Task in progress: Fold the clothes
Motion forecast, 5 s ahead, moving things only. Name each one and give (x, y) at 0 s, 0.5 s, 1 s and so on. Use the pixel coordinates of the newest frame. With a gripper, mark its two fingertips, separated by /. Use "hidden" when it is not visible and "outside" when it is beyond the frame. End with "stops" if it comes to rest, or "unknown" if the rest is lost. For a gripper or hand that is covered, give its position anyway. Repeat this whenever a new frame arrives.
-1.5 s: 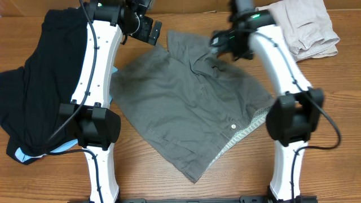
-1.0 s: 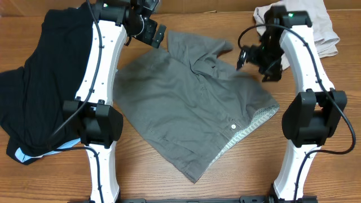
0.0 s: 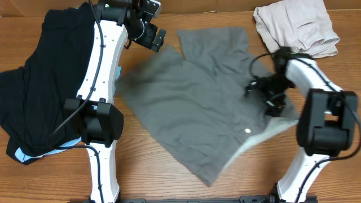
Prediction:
grey shorts: (206, 101) (216, 103) (226, 105) (236, 107) (236, 107) (220, 109) (205, 111) (202, 112) (202, 112) (202, 112) (197, 110)
robot's left gripper: (138, 33)/(162, 43) (145, 39)/(168, 48) (161, 74)/(161, 74) (173, 87)/(173, 87) (161, 99)/(161, 99) (126, 107)/(126, 107) (122, 98)/(128, 98) (153, 19)/(178, 27) (158, 38)/(181, 43) (163, 49)/(181, 52) (172, 50)/(172, 50)
robot's right gripper: (248, 97)/(267, 113) (273, 101)/(292, 119) (275, 74)/(297, 90) (271, 74)/(294, 89) (269, 73)/(292, 88) (256, 68)/(279, 80) (251, 67)/(275, 78) stops

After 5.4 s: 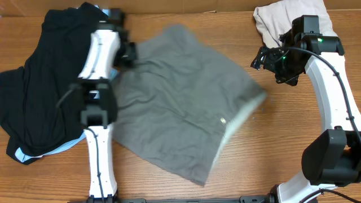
grey shorts: (179, 104) (172, 101) (171, 100) (171, 99) (174, 94) (184, 87) (195, 79) stops
robot's left gripper: (129, 64)/(129, 64) (107, 64)/(117, 59) (116, 15)/(135, 17) (138, 16)/(159, 26) (137, 16)/(158, 26) (136, 14)/(158, 24) (129, 14)/(158, 23) (103, 13)/(142, 16) (93, 73)/(129, 67) (119, 117)/(137, 101) (123, 130)/(138, 112)
robot's right gripper: (252, 66)/(275, 77) (250, 69)/(272, 82) (239, 78)/(258, 87) (241, 85)/(253, 90) (249, 70)/(249, 70) (268, 41)/(272, 43) (261, 34)/(284, 46) (297, 71)/(327, 91) (288, 111)/(314, 136) (267, 125)/(281, 150) (252, 129)/(266, 152)

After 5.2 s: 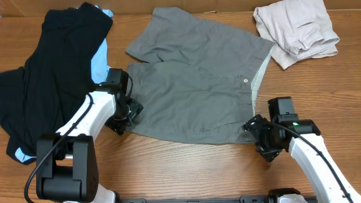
grey shorts: (195, 79) (195, 79) (195, 79) (195, 79) (196, 79) (199, 79) (201, 81) (203, 83) (205, 84) (211, 79) (212, 80)
robot's left gripper: (124, 130)/(136, 114) (131, 123)/(131, 123) (131, 123)/(131, 123) (131, 123)/(131, 123) (131, 127)/(131, 127) (131, 117)/(131, 117) (122, 93)/(122, 93) (120, 84)/(120, 84) (141, 62)/(141, 62) (162, 29)/(162, 29) (155, 34)/(174, 28)
robot's right gripper: (244, 130)/(259, 151) (243, 129)/(257, 148) (242, 131)/(255, 150) (242, 134)/(254, 152) (247, 142)/(247, 142) (251, 145)/(251, 145) (267, 134)/(267, 134) (273, 143)/(273, 144) (273, 118)/(273, 119) (284, 95)/(284, 96) (276, 82)/(289, 100)

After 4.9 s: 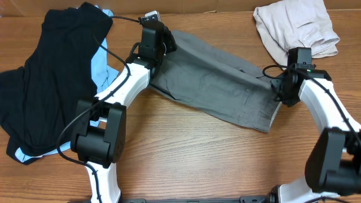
grey shorts: (212, 80) (212, 80) (212, 80) (205, 83) (196, 87) (190, 90) stops
robot's left gripper: (161, 35)/(169, 32) (149, 29)/(174, 24) (146, 37)/(172, 42) (146, 68)/(168, 72) (124, 90)/(148, 91) (120, 104)/(145, 103) (115, 88)/(141, 85) (111, 60)/(140, 59) (123, 64)/(146, 66) (138, 77)/(139, 77) (136, 85)/(136, 85)
robot's right gripper: (278, 88)/(283, 96) (283, 76)/(302, 96) (258, 77)/(281, 92) (250, 85)/(272, 100) (250, 84)/(272, 99) (249, 85)/(270, 100) (243, 84)/(263, 99) (254, 91)/(276, 106) (264, 88)/(285, 100) (255, 97)/(273, 108) (252, 98)/(270, 109)

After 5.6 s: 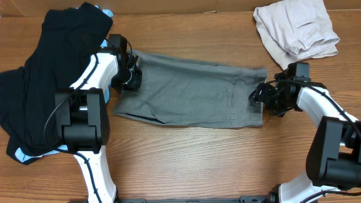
grey shorts: (189, 91) (189, 91) (193, 93) (212, 98) (222, 99) (208, 98) (198, 97) (190, 99) (185, 100) stops
robot's left gripper: (136, 88)/(136, 88) (136, 88)/(136, 88) (136, 88)/(137, 88) (142, 97)/(142, 97) (143, 94)/(143, 94) (150, 92)/(150, 92) (155, 92)/(155, 92) (155, 92)/(155, 92) (153, 91)/(154, 91) (121, 79)/(135, 75) (101, 74)/(121, 65)
robot's right gripper: (250, 97)/(265, 107) (250, 99)/(261, 106) (261, 107)/(261, 107) (293, 98)/(293, 98) (269, 92)/(269, 92) (239, 76)/(239, 76) (199, 82)/(199, 82) (176, 86)/(176, 86) (151, 85)/(166, 89) (181, 90)/(202, 95) (190, 129)/(212, 130)

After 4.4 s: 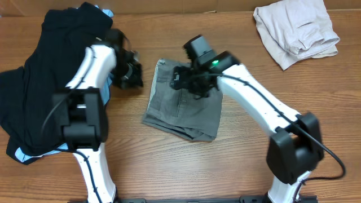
grey shorts: (184, 100) (184, 100) (186, 100) (204, 97) (211, 96) (211, 96) (211, 96) (212, 96) (230, 92) (254, 81) (285, 62)
robot's left gripper: (137, 85)/(141, 84) (100, 74)/(120, 65) (106, 72)/(127, 64) (114, 71)/(136, 64) (114, 66)/(137, 60) (93, 67)/(115, 58) stops
robot's right gripper: (173, 87)/(193, 92) (188, 126)/(210, 127) (197, 125)/(220, 128) (220, 104)/(242, 113) (228, 89)/(250, 96) (177, 101)/(202, 95) (180, 115)/(203, 105) (185, 119)/(206, 108) (214, 104)/(221, 103) (228, 97)/(231, 97) (256, 46)/(259, 46)

